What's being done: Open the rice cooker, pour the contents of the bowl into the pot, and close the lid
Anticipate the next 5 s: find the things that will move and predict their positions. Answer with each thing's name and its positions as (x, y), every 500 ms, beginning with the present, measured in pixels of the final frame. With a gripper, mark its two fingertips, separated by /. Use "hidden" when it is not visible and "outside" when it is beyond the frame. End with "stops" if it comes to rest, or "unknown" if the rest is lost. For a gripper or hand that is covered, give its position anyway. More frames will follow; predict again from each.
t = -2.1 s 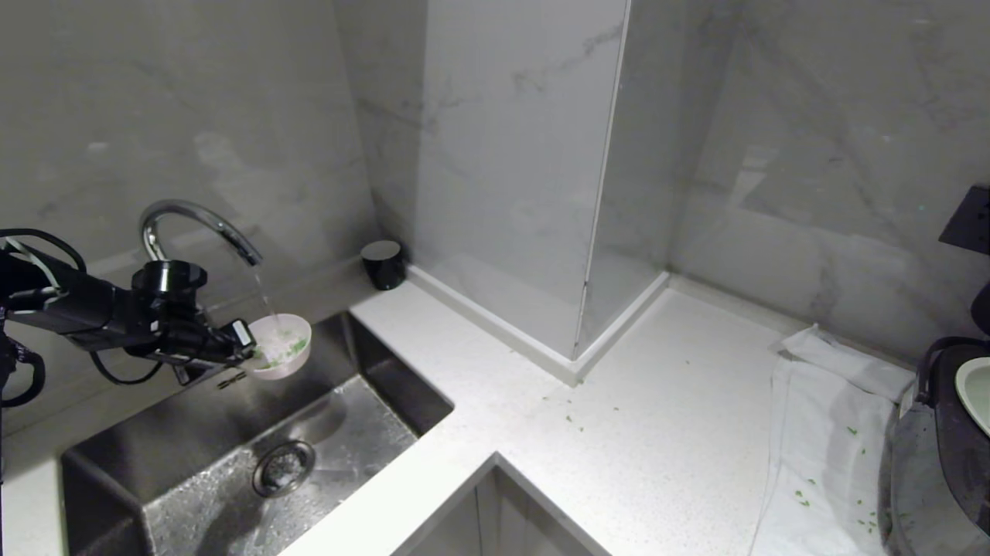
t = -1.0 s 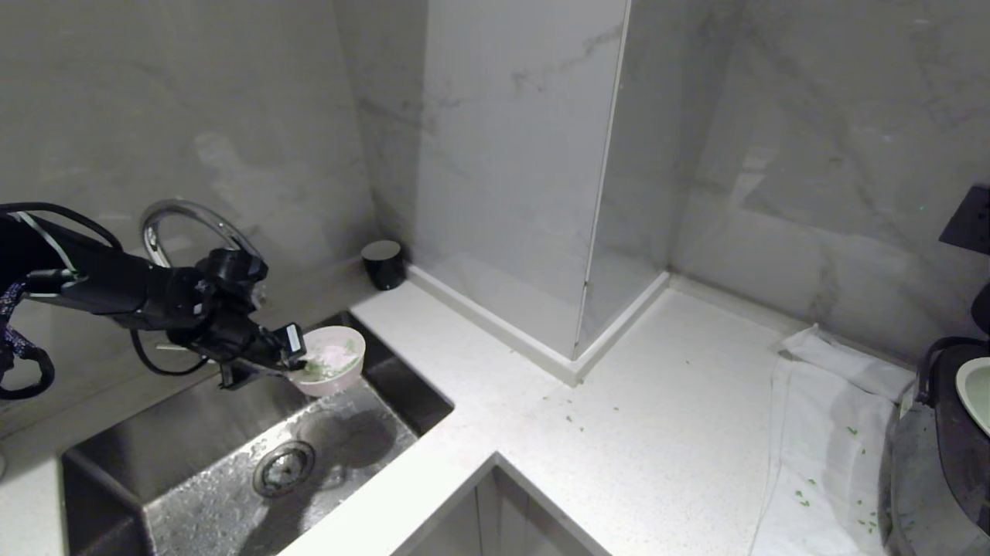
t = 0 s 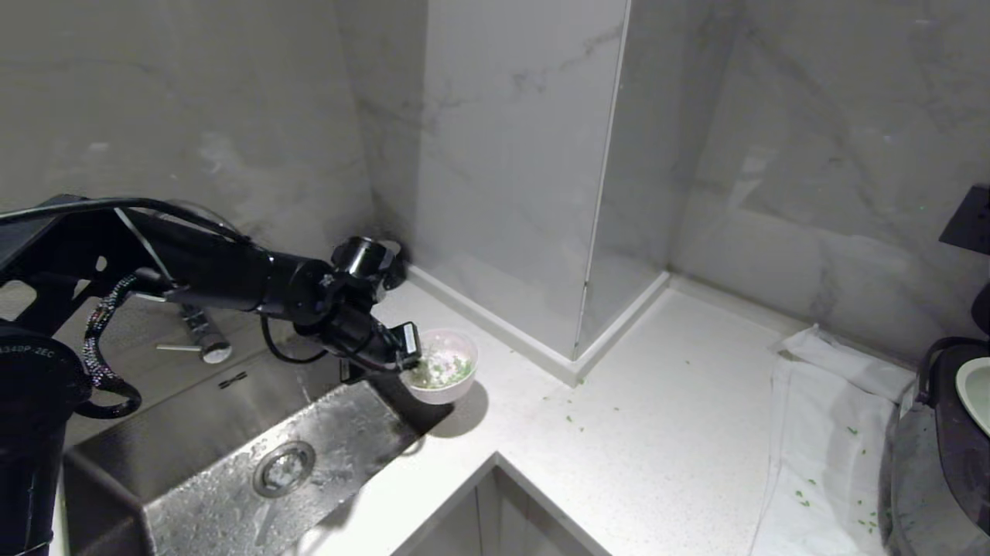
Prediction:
pink bowl: (439, 366) (494, 385) (518, 408) (540, 431) (551, 431) stops
robot's left gripper: (410, 374)/(413, 373) (463, 391)/(466, 390) (495, 422)/(498, 421) (507, 435)/(510, 434) (517, 430)/(520, 429) (517, 434)/(538, 430) (491, 422)/(539, 410) (431, 410)/(491, 390) (342, 408)/(408, 385) (229, 425)/(303, 388) (135, 419)/(209, 368)

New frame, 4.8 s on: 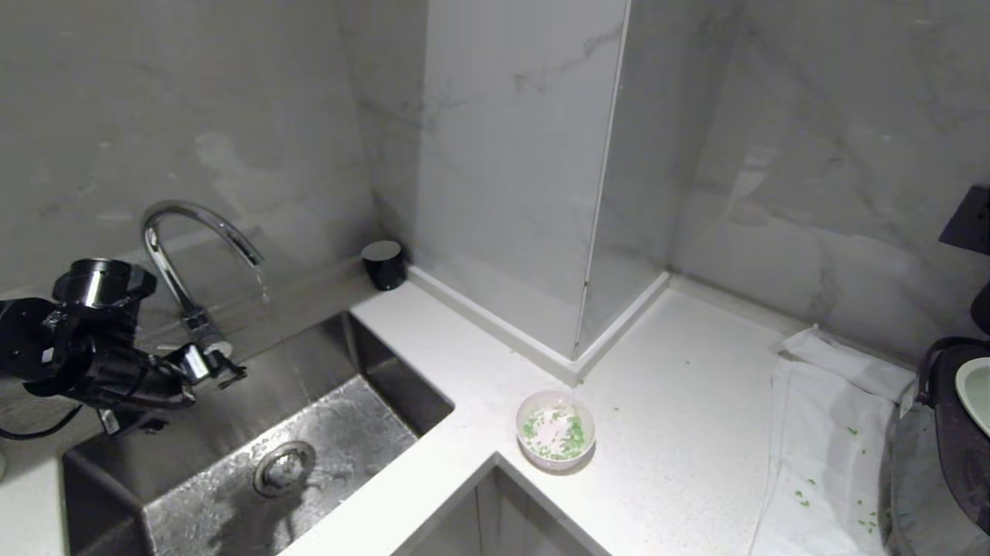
robot's left gripper: (164, 426)/(240, 378) (119, 403)/(187, 352) (130, 389)/(192, 340) (137, 376)/(197, 331) (162, 363)/(195, 338) (176, 351)/(178, 349) (171, 347)/(173, 346) (156, 346)/(158, 345) (168, 355)/(170, 354) (185, 356)/(187, 354) (234, 370)/(236, 369)

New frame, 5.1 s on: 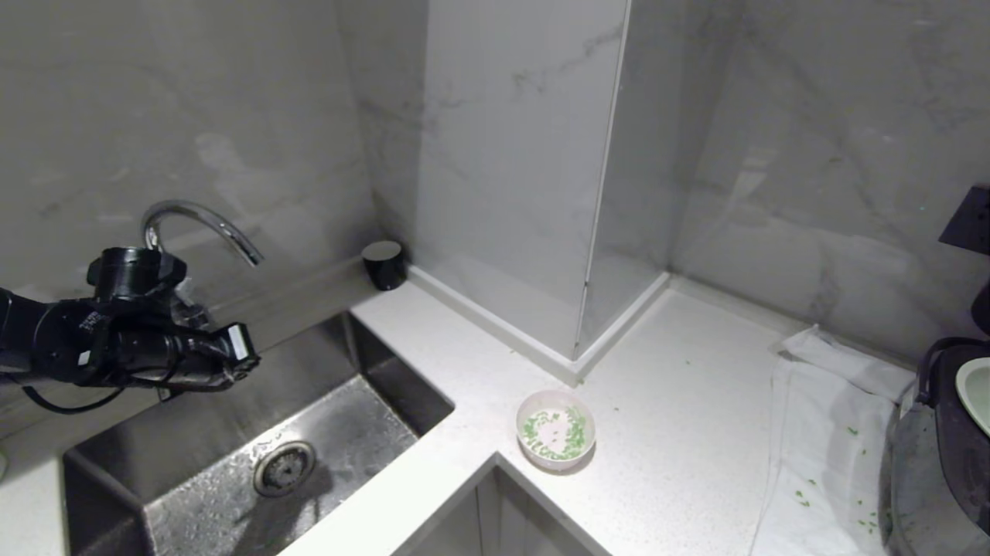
pink bowl: (555, 431) (555, 431) (555, 431) (555, 431) (555, 431) (555, 431) (553, 419) (545, 390) (540, 388) (402, 402) (232, 454)
chrome faucet handle: hidden hidden hidden (201, 347) (201, 347) (201, 347) (208, 340) (226, 323) (217, 321) (19, 399) hidden
robot's left gripper: (253, 365)/(255, 364) (291, 349)/(294, 348) (206, 344)/(209, 344) outside outside outside outside stops

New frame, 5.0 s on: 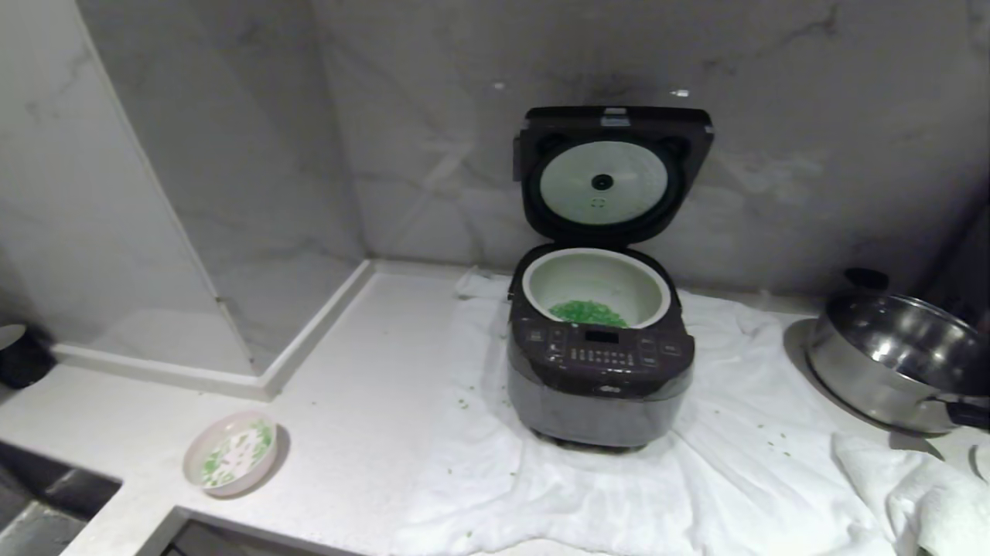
pink bowl: (232, 454) (195, 490) (158, 525) (151, 535) (144, 545) (144, 545) (144, 544) (144, 541) (145, 536) (147, 530) (149, 525)
robot's left gripper: outside outside outside outside outside outside (74, 540)/(78, 539) outside outside/(89, 554) (92, 554)/(96, 554) (98, 532)/(101, 531)

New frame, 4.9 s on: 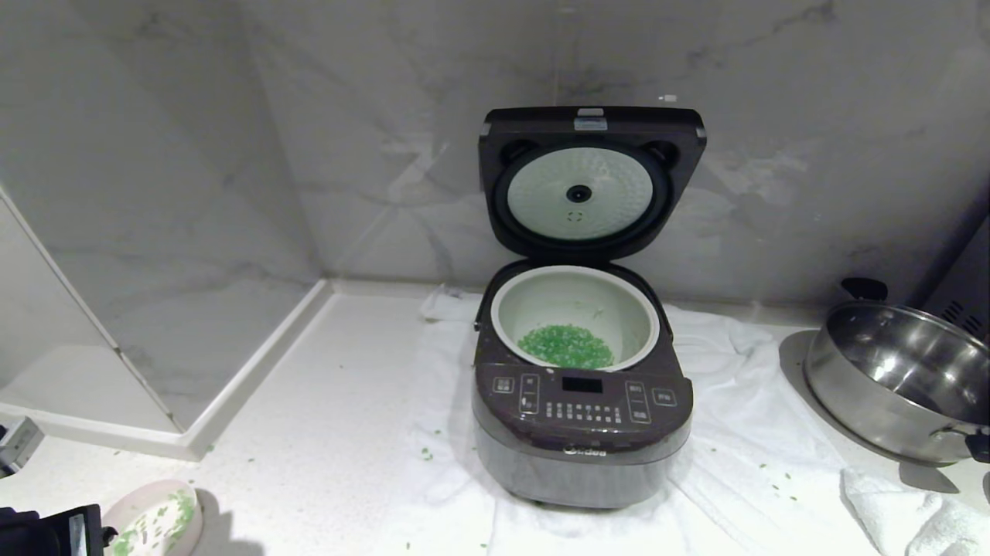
pink bowl: (148, 525) (153, 527) (157, 529) (159, 533) (159, 533) (159, 533) (159, 533) (159, 533) (159, 533) (164, 531) (170, 527)
robot's left gripper: (97, 539)/(100, 538) (99, 532)/(103, 531) (99, 527)/(103, 526) (100, 527)/(104, 525) (89, 540)/(92, 538) (102, 549)/(105, 547) outside/(123, 548) outside/(150, 529) outside/(160, 545) outside outside

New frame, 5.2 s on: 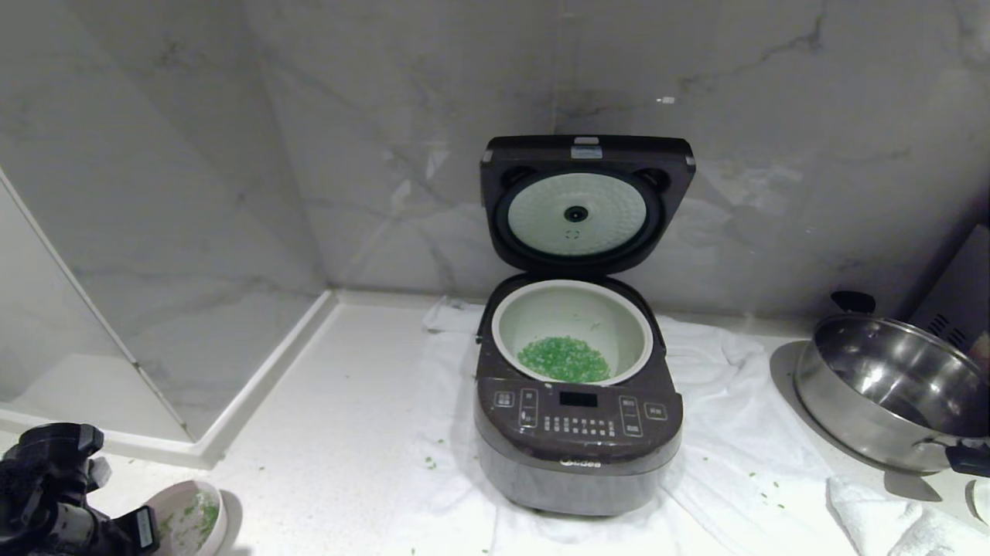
pink bowl: (173, 525) (220, 517) (247, 505) stops
robot's left gripper: outside (179, 545)/(184, 542) (213, 491)/(217, 489) (245, 448)/(250, 446) (273, 401)/(277, 399) (300, 374)/(303, 372) (302, 374)/(306, 372) (179, 460)/(184, 458) (139, 473)/(143, 471) (134, 490)/(139, 488) (135, 526)/(164, 514)

